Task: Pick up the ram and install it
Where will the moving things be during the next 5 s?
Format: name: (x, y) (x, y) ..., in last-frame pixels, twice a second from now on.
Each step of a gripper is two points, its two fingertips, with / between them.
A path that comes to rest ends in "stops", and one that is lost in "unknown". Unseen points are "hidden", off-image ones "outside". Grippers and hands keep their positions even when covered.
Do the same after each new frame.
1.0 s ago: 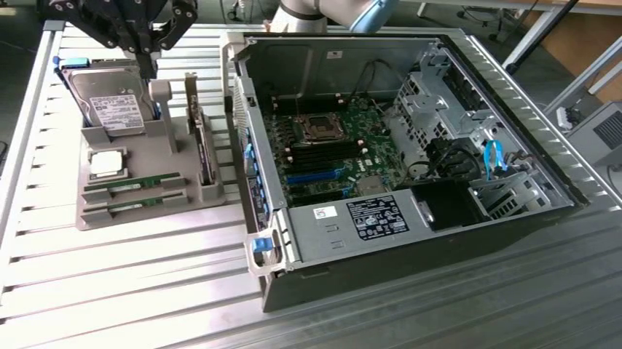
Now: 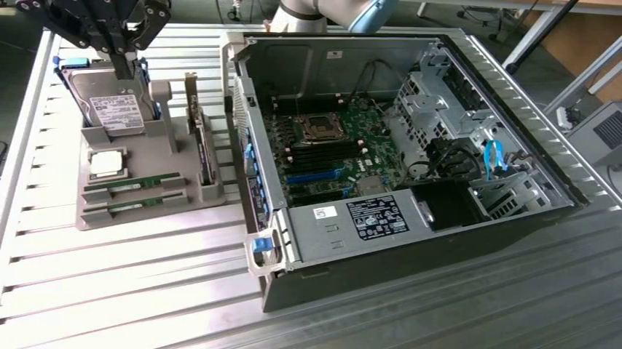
robot gripper: (121, 79)/(129, 79) (121, 79)/(129, 79) (121, 82)/(129, 81) (121, 87)/(129, 86) (121, 93)/(129, 92) (120, 99)/(129, 98) (120, 105)/(128, 104) stops

